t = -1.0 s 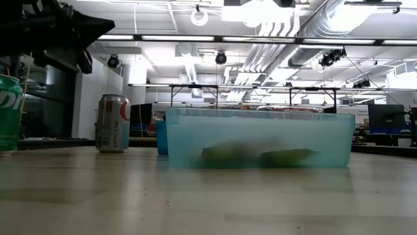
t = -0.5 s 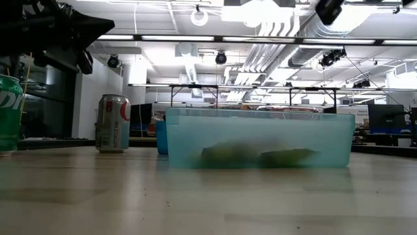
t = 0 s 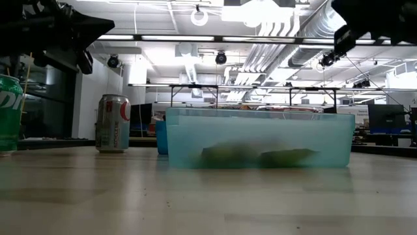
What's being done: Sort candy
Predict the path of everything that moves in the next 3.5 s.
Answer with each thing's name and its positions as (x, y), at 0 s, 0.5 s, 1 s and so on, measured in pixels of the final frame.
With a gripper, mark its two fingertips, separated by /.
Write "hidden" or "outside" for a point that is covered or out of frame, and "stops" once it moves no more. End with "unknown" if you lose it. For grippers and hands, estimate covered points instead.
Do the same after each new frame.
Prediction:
robot's left gripper: (116, 26)/(116, 26) (115, 43)/(115, 43) (110, 59)/(110, 59) stops
robot's right gripper: (332, 2)/(332, 2) (341, 27)/(341, 27) (346, 57)/(346, 57) (349, 33)/(349, 33) stops

